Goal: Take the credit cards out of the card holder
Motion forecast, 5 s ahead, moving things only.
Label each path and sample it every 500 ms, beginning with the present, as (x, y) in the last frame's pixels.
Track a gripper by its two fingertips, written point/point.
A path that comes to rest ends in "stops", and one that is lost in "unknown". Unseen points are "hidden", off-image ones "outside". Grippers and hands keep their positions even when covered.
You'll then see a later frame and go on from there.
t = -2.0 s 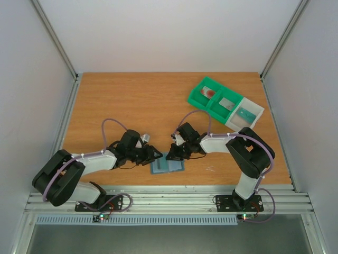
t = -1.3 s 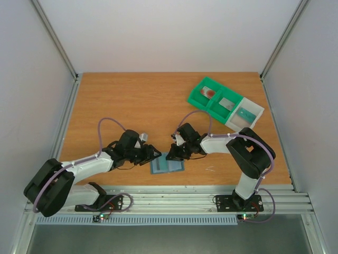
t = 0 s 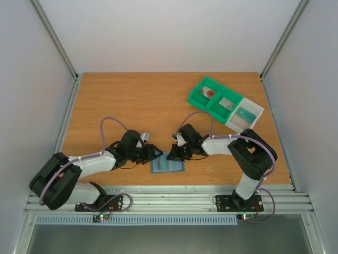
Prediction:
teal credit card: (163, 162) (163, 162) (163, 162) (164, 161) (164, 160) (167, 161) (170, 161) stops
robot's left gripper: (156, 157)/(162, 154) (159, 156)/(164, 153) (161, 157)/(167, 154) (163, 157)/(168, 154) (166, 153)/(171, 150) (167, 156)/(172, 153) (166, 156)/(171, 153) (163, 158)/(169, 156) (163, 158)/(168, 157) (164, 159)/(168, 158) (168, 159)/(168, 159)
robot's right gripper: (167, 159)/(167, 159) (168, 159)/(168, 159) (168, 158)/(168, 158) (177, 150)/(179, 150) (181, 158)/(183, 157) (178, 159)/(180, 158) (182, 157)/(184, 157) (175, 158)/(177, 157) (175, 160)/(176, 159) stops

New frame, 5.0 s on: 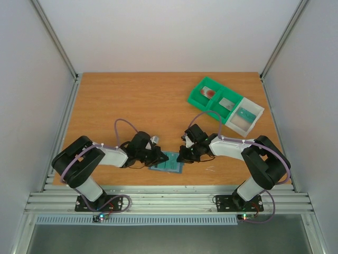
teal credit card: (171, 161) (169, 160) (164, 156) (160, 146) (160, 143) (162, 147) (164, 157) (166, 159) (166, 150) (162, 137) (160, 135)
robot's left gripper: (167, 160)/(167, 160) (166, 158)/(166, 158) (160, 155)/(160, 155) (156, 145)/(156, 145) (155, 142)/(155, 142) (154, 144)/(157, 143) (158, 152)/(160, 154) (162, 157)/(162, 157) (161, 147)/(161, 147) (157, 136)/(157, 136) (154, 134)/(154, 134)
robot's right gripper: (177, 161)/(177, 161) (177, 161)/(177, 161) (176, 160)/(177, 159) (165, 148)/(169, 148) (163, 144)/(164, 144) (165, 147)/(165, 147) (170, 159)/(170, 159) (170, 160)/(170, 159) (168, 152)/(170, 147) (166, 139)/(168, 138) (166, 137)/(167, 137)

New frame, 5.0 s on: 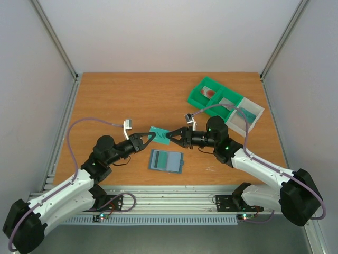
teal credit card: (160, 135) (159, 134) (160, 136) (176, 130) (204, 116) (235, 108) (246, 110) stops
robot's left gripper: (154, 134)/(154, 134) (153, 134)/(153, 134) (151, 135)/(154, 133) (143, 141)/(152, 138) (143, 142)/(155, 142) (146, 147)/(159, 147) (147, 148)/(160, 148) (148, 149)/(161, 148) (150, 147)/(164, 146) stops
robot's right gripper: (166, 137)/(167, 137) (166, 137)/(167, 137) (166, 137)/(166, 137) (172, 133)/(172, 133) (201, 116)/(201, 116) (232, 106)/(232, 106) (248, 107)/(248, 107) (249, 108)/(249, 108) (249, 105)/(249, 105) stops

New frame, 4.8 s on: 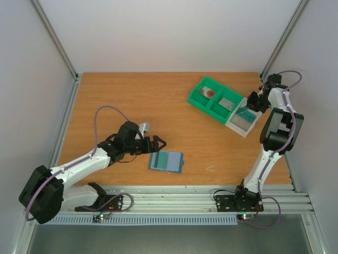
blue card holder: (166, 161) (166, 161) (166, 161) (166, 161) (168, 161) (172, 162) (175, 163) stops
teal credit card: (161, 160) (161, 160) (161, 160) (161, 160) (163, 160) (167, 161) (170, 162) stops
robot's left gripper: (152, 147)/(165, 145) (153, 147)/(167, 145) (154, 149)/(168, 147) (150, 153)/(164, 151) (150, 158)/(162, 156) (160, 161)/(169, 159) (164, 158)/(166, 157) (164, 160)/(164, 160) stops
robot's right gripper: (247, 106)/(248, 106) (248, 105)/(252, 106) (247, 102)/(253, 104) (238, 100)/(244, 102) (217, 109)/(223, 111) (200, 125)/(205, 126) (181, 148)/(184, 147) (174, 157)/(176, 156) (173, 159)/(175, 158) stops

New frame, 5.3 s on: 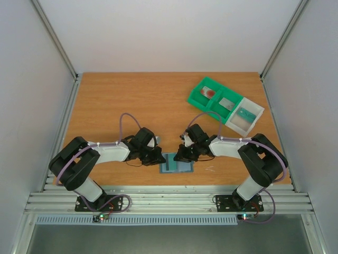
teal credit card: (171, 162) (171, 162) (174, 161) (180, 158) (182, 153) (179, 143) (174, 133) (170, 137) hidden (167, 135) (167, 137)
robot's left gripper: (165, 162)/(165, 162) (164, 162)/(164, 162) (164, 161)/(164, 161) (164, 160)/(164, 160) (165, 157)/(167, 156) (163, 147)/(170, 145) (157, 138)/(166, 132) (155, 136)/(161, 128) (158, 137)/(161, 133) (162, 135)/(162, 135) (162, 136)/(162, 136)
robot's right gripper: (174, 160)/(174, 160) (175, 159)/(175, 159) (177, 157)/(177, 157) (182, 155)/(182, 155) (185, 149)/(185, 149) (181, 140)/(181, 140) (177, 134)/(177, 134) (172, 139)/(172, 139) (165, 141)/(165, 141) (166, 142)/(166, 138) (168, 136)/(171, 128)

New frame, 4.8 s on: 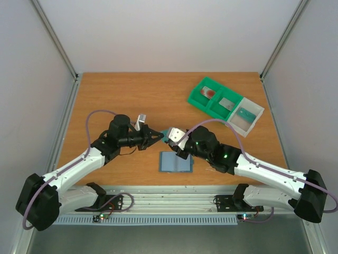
teal credit card: (167, 135) (168, 140) (168, 139) (169, 139) (169, 138) (169, 136) (170, 134) (173, 133) (192, 124) (223, 114) (244, 110)
robot's left gripper: (163, 136)/(163, 136) (162, 141)/(162, 141) (162, 143)/(162, 143) (162, 141)/(162, 141) (162, 139)/(162, 139) (162, 138)/(162, 138) (163, 136)/(163, 136) (157, 138)/(164, 135) (151, 138)/(163, 137) (150, 141)/(163, 142) (152, 144)/(164, 144)
robot's right gripper: (166, 142)/(167, 135) (177, 127)/(181, 122) (176, 134)/(179, 131) (175, 138)/(176, 137) (177, 137)/(177, 136) (178, 133)/(178, 133) (178, 132)/(178, 132) (180, 131)/(180, 131) (198, 123)/(198, 123) (228, 114)/(228, 114) (250, 105)/(250, 105)

